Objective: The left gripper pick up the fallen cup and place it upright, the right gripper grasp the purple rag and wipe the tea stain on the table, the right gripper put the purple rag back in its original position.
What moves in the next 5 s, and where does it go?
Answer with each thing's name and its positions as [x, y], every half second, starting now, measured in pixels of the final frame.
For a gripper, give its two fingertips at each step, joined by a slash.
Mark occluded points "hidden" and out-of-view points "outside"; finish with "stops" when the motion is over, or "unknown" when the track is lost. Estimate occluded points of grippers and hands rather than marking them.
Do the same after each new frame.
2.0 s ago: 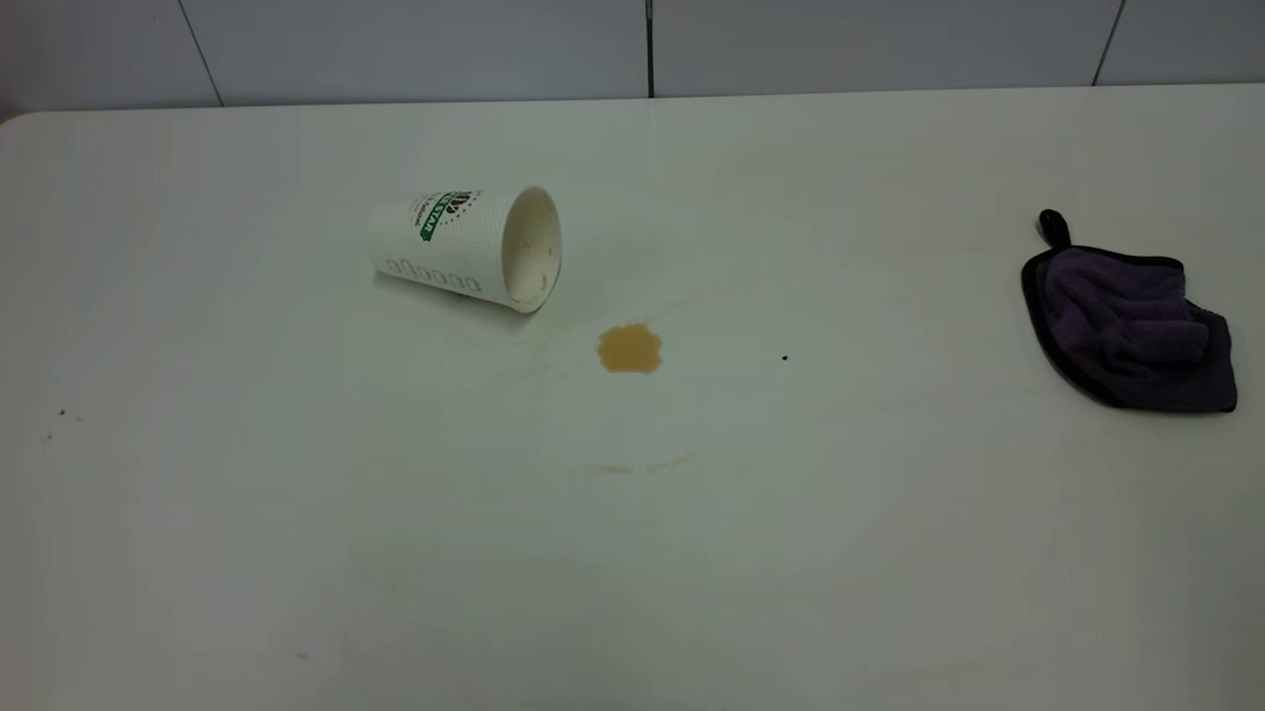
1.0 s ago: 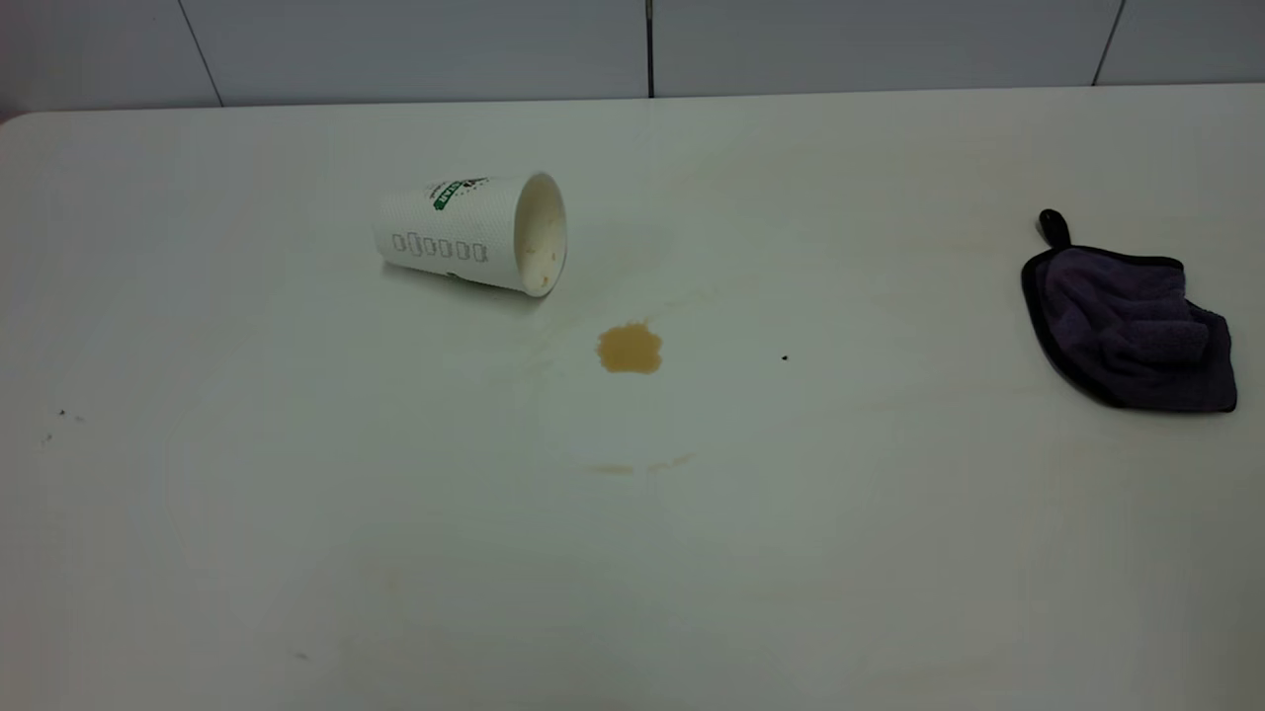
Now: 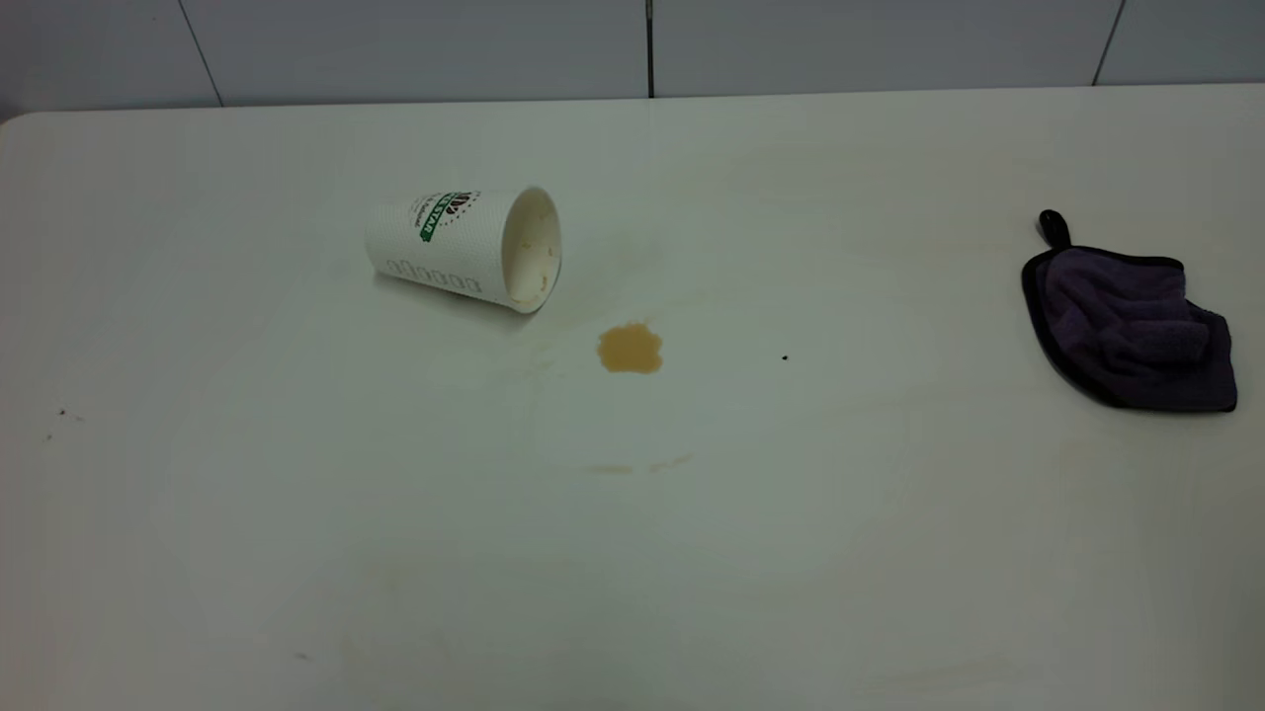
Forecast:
white paper cup: [467, 249] [465, 249] [468, 245] [472, 235] [469, 241] [469, 241] [469, 218] [463, 153] [457, 88] [454, 89] [453, 151]
robot's left gripper: outside outside outside outside/[281, 57] [458, 67]/[530, 140] [509, 135]/[568, 200] [469, 154]/[528, 215] [449, 178]/[473, 206] [449, 22]/[449, 22] [369, 12]/[369, 12] [384, 138]/[385, 138]

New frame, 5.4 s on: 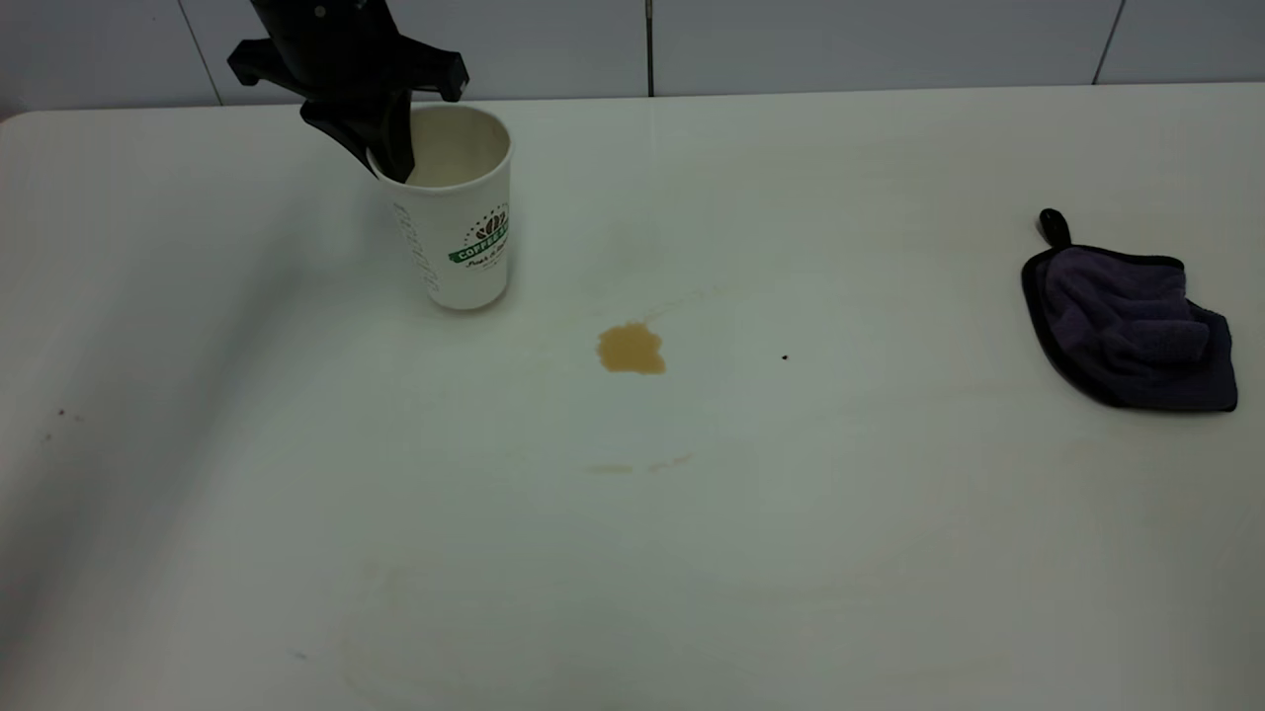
white paper cup: [453, 205] [427, 214] [411, 219] stops
robot's left gripper: [394, 170]/[398, 170] [376, 169]/[414, 174] [306, 121]/[389, 135] outside outside stops

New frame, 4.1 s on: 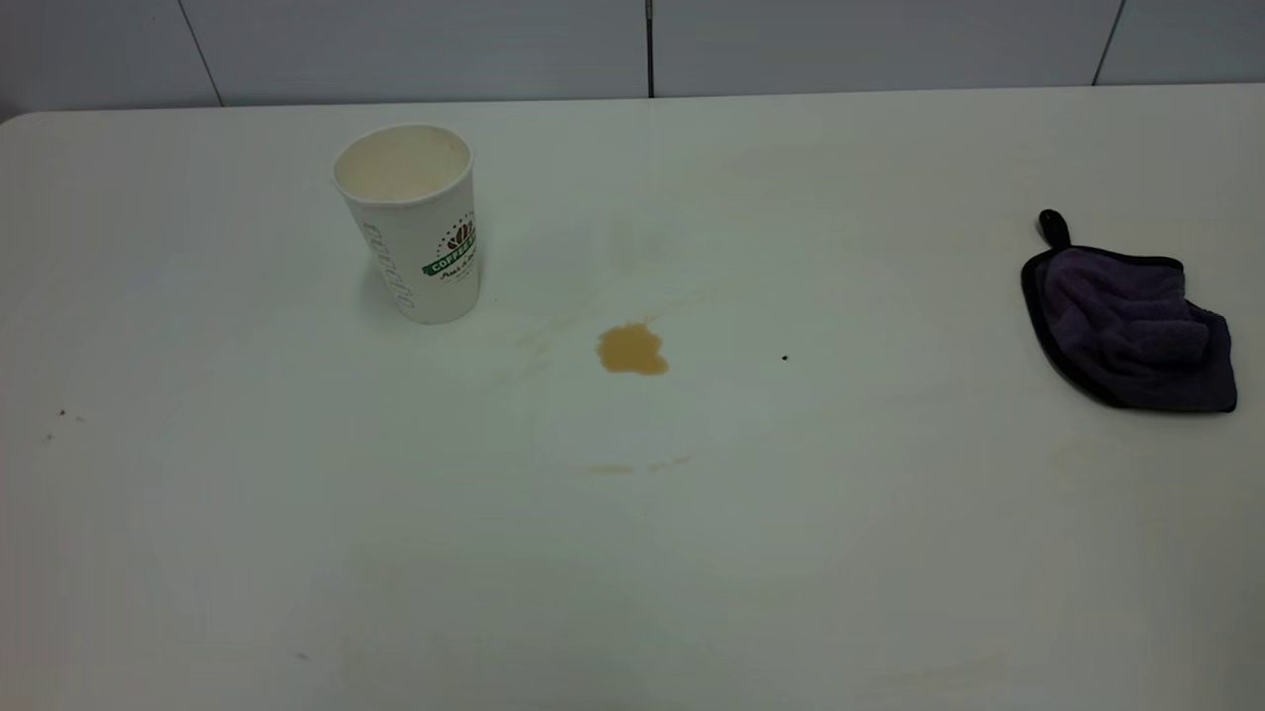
robot's right gripper: outside outside outside outside outside outside outside [1149, 120]/[1254, 106] [1035, 230]/[1125, 220] [1081, 286]/[1169, 273] [1067, 322]/[1134, 314]

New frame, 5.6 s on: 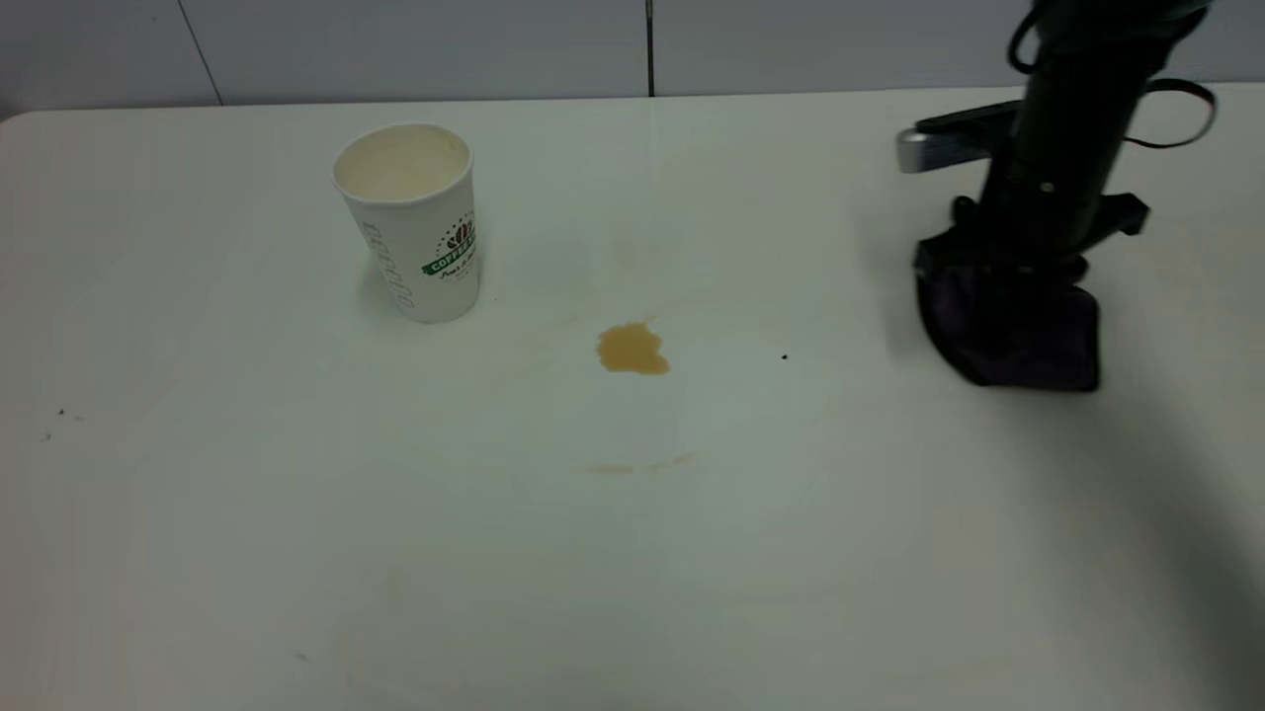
purple rag: [1008, 312] [738, 395] [604, 408] [614, 318] [627, 317] [639, 321] [578, 351] [577, 336] [727, 281] [966, 267] [1082, 280]
robot's right gripper: [963, 303]/[972, 300] [686, 389]/[695, 385] [546, 414]/[556, 410] [574, 318]/[583, 316] [794, 264]/[803, 263] [659, 295]/[668, 294] [511, 363]/[521, 361] [498, 343]/[509, 342] [708, 271]/[718, 271] [982, 263]/[993, 263] [1074, 278]/[1101, 280]

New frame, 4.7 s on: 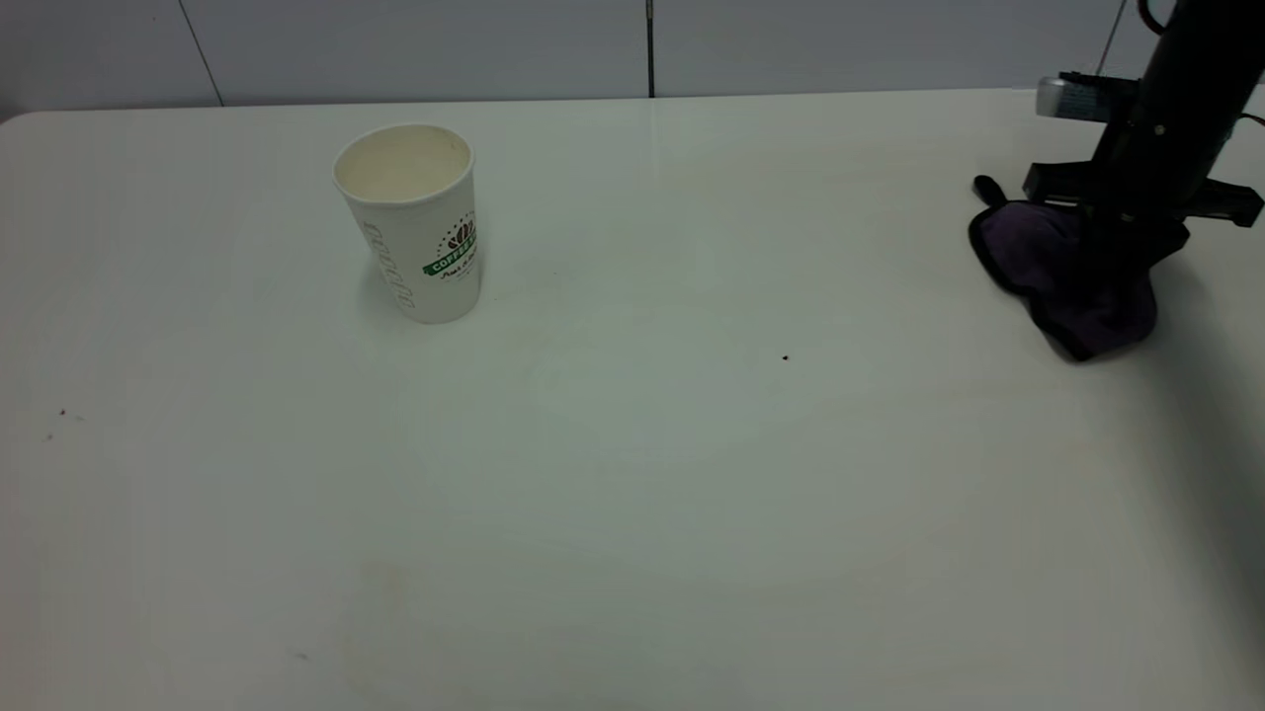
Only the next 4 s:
purple rag: [1067, 275] [1093, 284] stops
robot's right gripper: [1061, 273]/[1073, 274] [1052, 268]/[1121, 274] [1048, 64]/[1141, 65] outside outside stops

